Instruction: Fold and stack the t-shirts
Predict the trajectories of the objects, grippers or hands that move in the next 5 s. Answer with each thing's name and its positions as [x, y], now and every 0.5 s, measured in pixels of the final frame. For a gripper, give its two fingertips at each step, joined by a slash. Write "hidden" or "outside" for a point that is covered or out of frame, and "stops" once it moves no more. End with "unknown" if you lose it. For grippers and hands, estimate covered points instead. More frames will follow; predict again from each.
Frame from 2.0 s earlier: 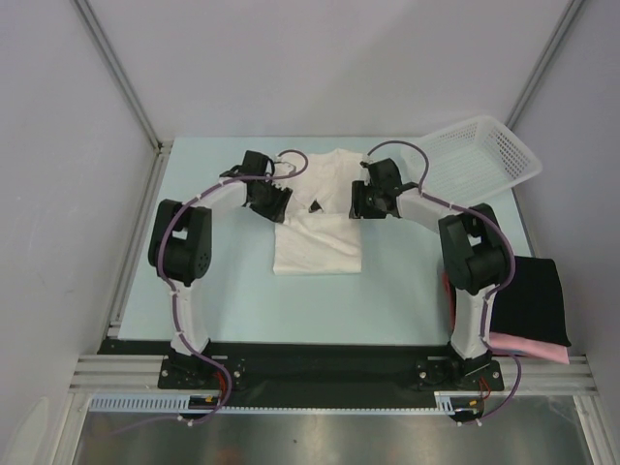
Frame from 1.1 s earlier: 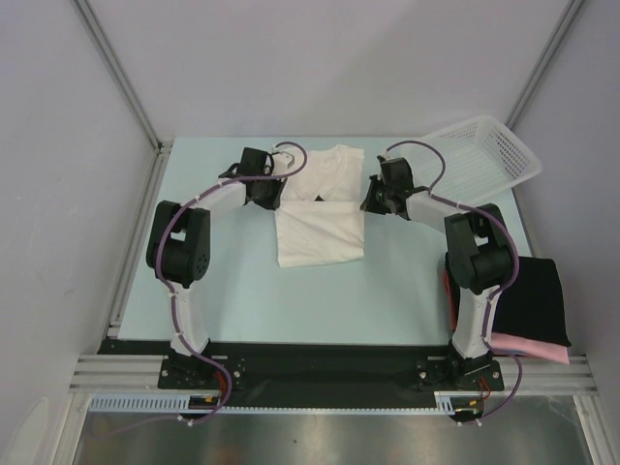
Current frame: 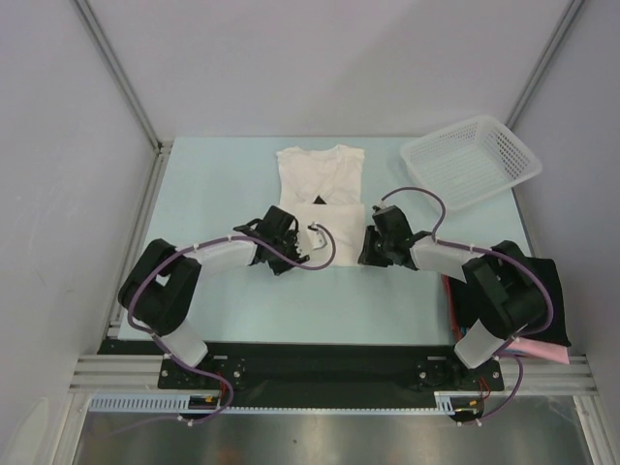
white t-shirt: [321, 206] [321, 206] [321, 209] [325, 235] [326, 245] [326, 240] [327, 237] [327, 237] [327, 237] [327, 237] [361, 255]
robot's left gripper: [286, 258]/[290, 269] [278, 256]/[282, 271] [285, 264]/[285, 264] [265, 289]/[265, 289] [277, 231]/[277, 231] [290, 206]/[290, 206] [284, 188]/[294, 196] [266, 199]/[282, 206] [283, 196]/[297, 201] [278, 202]/[299, 208] [228, 172]/[255, 177]
robot's right gripper: [359, 261]/[364, 261] [356, 265]/[371, 267] [357, 262]/[357, 262] [358, 307]/[358, 307] [370, 245]/[370, 245] [373, 226]/[373, 226] [375, 208]/[386, 216] [362, 223]/[386, 233] [354, 229]/[374, 240] [363, 234]/[363, 234] [391, 245]/[391, 245]

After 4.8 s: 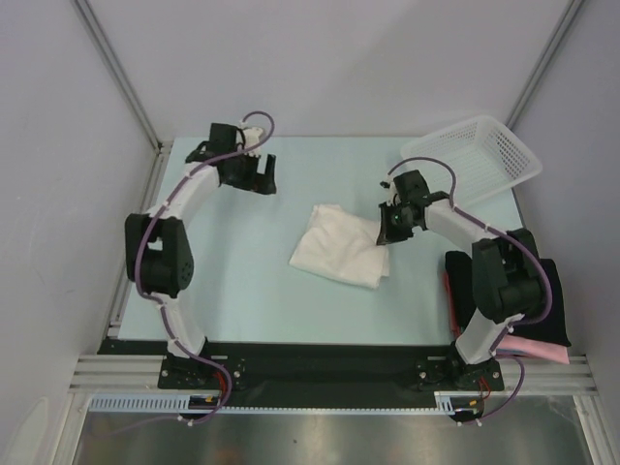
white t-shirt: [343, 247] [397, 271] [447, 287] [474, 278] [480, 285] [495, 287] [508, 283] stops
robot's left gripper: [250, 185]/[275, 191] [220, 171]/[248, 177] [221, 171]/[248, 177] [221, 171]/[248, 177] [220, 172]/[247, 178] [222, 175]/[249, 181] [216, 177]/[242, 182] [216, 180]/[242, 184] [215, 177]/[241, 182] [217, 180]/[243, 185] [220, 180]/[245, 185]
robot's right gripper: [380, 243]/[380, 243] [423, 254]/[423, 254] [469, 258]/[469, 258] [501, 240]/[501, 240] [521, 270]/[521, 270] [541, 267]/[541, 267] [548, 264]/[548, 264] [540, 259]/[562, 228] [484, 207]/[505, 213] [460, 269]/[477, 283] [461, 295]/[461, 295]

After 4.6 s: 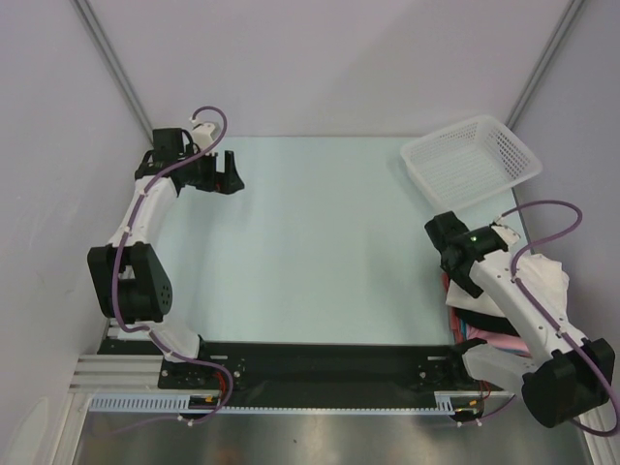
robot's right gripper: [461, 273]/[478, 288] [460, 299]/[460, 299] [442, 297]/[452, 318] [458, 301]/[461, 312] [458, 302]/[462, 313] [454, 307]/[454, 307] [467, 295]/[467, 295] [459, 286]/[471, 309] [474, 256]/[475, 259] [461, 270]/[461, 270] [432, 179]/[466, 179]

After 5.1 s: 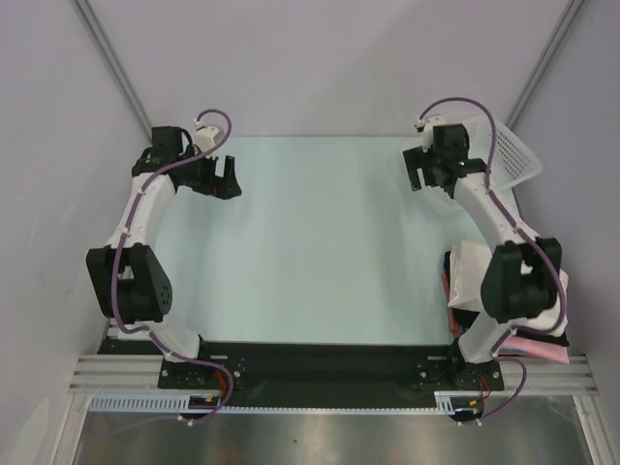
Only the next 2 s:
white plastic basket: [471, 163] [473, 162] [477, 151] stops
robot's left gripper: [215, 184]/[240, 192] [210, 185]/[236, 193] [209, 189]/[235, 197] [206, 197]/[233, 206] [209, 226]/[234, 235]
robot's right gripper: [418, 180]/[448, 171] [421, 184]/[430, 179] [415, 154]/[423, 151] [405, 149]/[435, 145] [414, 181]/[447, 186]

